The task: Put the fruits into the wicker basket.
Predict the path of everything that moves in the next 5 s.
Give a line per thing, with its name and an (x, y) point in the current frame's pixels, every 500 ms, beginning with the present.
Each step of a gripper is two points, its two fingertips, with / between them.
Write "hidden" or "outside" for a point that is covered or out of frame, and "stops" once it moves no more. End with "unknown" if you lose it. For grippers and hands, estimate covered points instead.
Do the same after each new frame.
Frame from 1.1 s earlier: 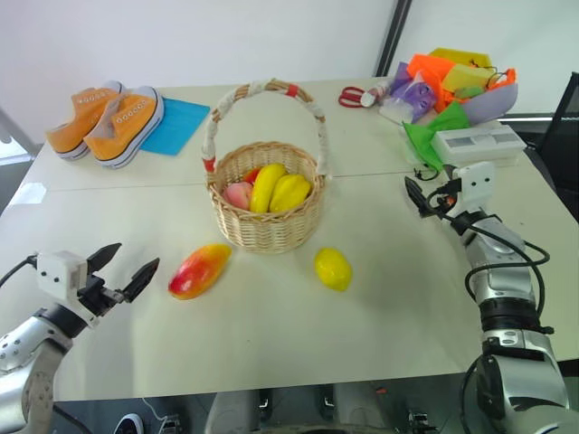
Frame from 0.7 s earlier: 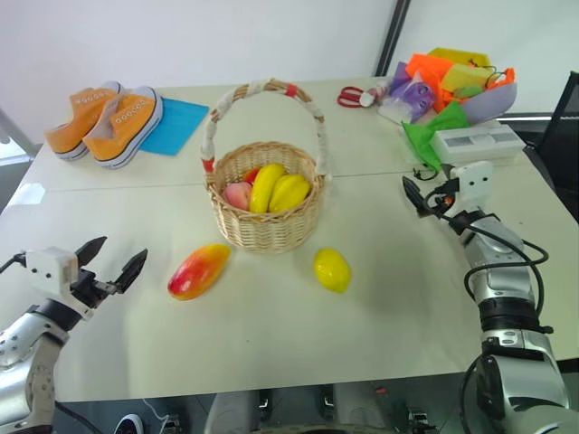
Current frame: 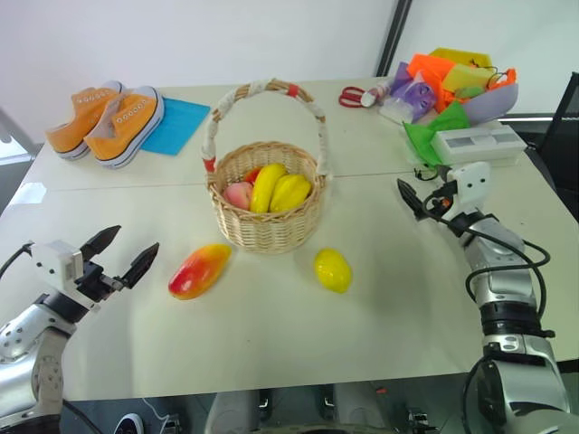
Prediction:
yellow lemon: (333, 269) (334, 269) (336, 267) (339, 267) (321, 233) (286, 184) (286, 214) stops
red-yellow mango: (199, 271) (199, 271) (199, 271) (199, 271) (199, 271) (199, 271) (200, 271) (205, 268) (201, 237) (237, 173) (271, 178)
left gripper: (121, 226)/(159, 242) (149, 229)/(179, 258) (194, 259)/(210, 303) (215, 270)/(226, 321) (202, 252)/(220, 295) (179, 226)/(208, 255) (177, 236)/(210, 256) (201, 253)/(229, 274) (193, 231)/(226, 246) (226, 172)/(263, 185) (245, 175)/(279, 198)
right gripper: (397, 178)/(436, 165) (355, 224)/(375, 196) (333, 265)/(346, 229) (321, 282)/(330, 245) (302, 247)/(314, 214) (275, 200)/(293, 163) (308, 243)/(318, 196) (329, 290)/(329, 238) (328, 279)/(330, 229) (328, 234)/(343, 189) (334, 184)/(361, 151)

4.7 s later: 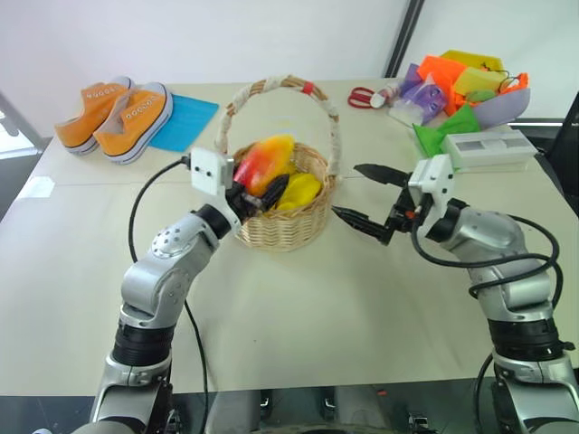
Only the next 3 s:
red-yellow mango: (263, 165) (277, 188) (272, 188) (400, 196) (488, 202) (495, 205) (498, 207)
wicker basket: (268, 184) (268, 184) (268, 184) (392, 186) (476, 189) (483, 193) (489, 194)
left gripper: (252, 162)/(289, 175) (238, 186)/(271, 218) (172, 200)/(206, 223) (245, 200)/(271, 229) (290, 201)/(311, 233) (266, 199)/(289, 226) (198, 187)/(230, 206)
right gripper: (331, 207)/(354, 166) (337, 165)/(367, 138) (308, 147)/(331, 135) (448, 163)/(451, 143) (543, 178)/(539, 156) (504, 197)/(520, 176) (328, 225)/(357, 192)

